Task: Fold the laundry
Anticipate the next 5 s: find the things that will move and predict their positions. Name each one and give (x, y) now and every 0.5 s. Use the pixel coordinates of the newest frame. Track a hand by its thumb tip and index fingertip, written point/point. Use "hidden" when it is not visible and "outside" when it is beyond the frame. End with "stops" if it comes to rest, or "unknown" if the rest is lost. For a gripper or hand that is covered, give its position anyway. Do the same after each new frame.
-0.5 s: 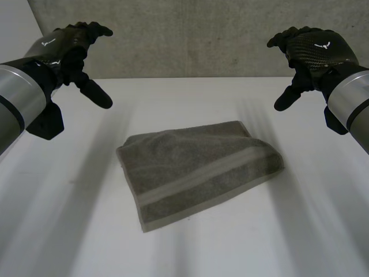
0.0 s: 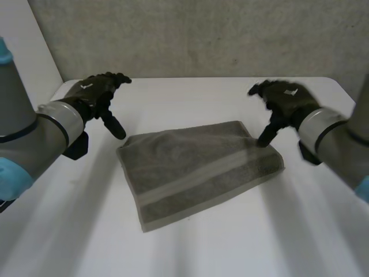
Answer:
gray towel: (193, 168) (193, 168) (193, 168) (208, 127) (222, 85) (216, 110) (209, 134) (203, 159) (203, 158) (203, 156) (202, 154)
left robot hand: (123, 137)/(130, 81) (122, 138)/(130, 83) (121, 138)/(130, 84) (129, 145)/(135, 95) (136, 152)/(140, 105) (144, 157)/(150, 115) (152, 161)/(161, 126) (160, 166)/(171, 136) (160, 162)/(171, 133) (159, 160)/(171, 131) (157, 164)/(167, 137)
right robot hand: (260, 145)/(249, 94) (242, 149)/(232, 108) (223, 153)/(215, 123) (228, 89)/(222, 68) (233, 24)/(229, 13) (242, 62)/(236, 40) (251, 99)/(244, 67) (259, 136)/(251, 93) (233, 186)/(223, 145) (216, 207)/(208, 170) (234, 165)/(230, 148)

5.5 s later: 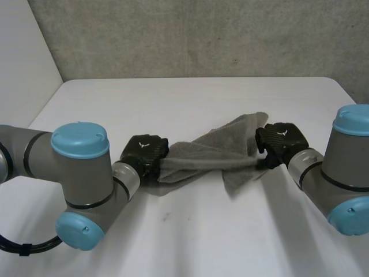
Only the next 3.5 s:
gray towel: (209, 157) (209, 158) (209, 158) (212, 156) (226, 166) (236, 150) (214, 143) (197, 41)
left robot hand: (156, 177)/(167, 152) (154, 178)/(166, 152) (154, 179)/(166, 152) (151, 182)/(164, 149) (136, 185)/(146, 151) (123, 142)/(132, 127) (105, 101)/(116, 81) outside
right robot hand: (261, 167)/(261, 151) (254, 182)/(253, 159) (250, 183)/(250, 159) (260, 159)/(260, 141) (281, 163)/(279, 148) (316, 128)/(312, 113) (323, 93)/(311, 80) outside

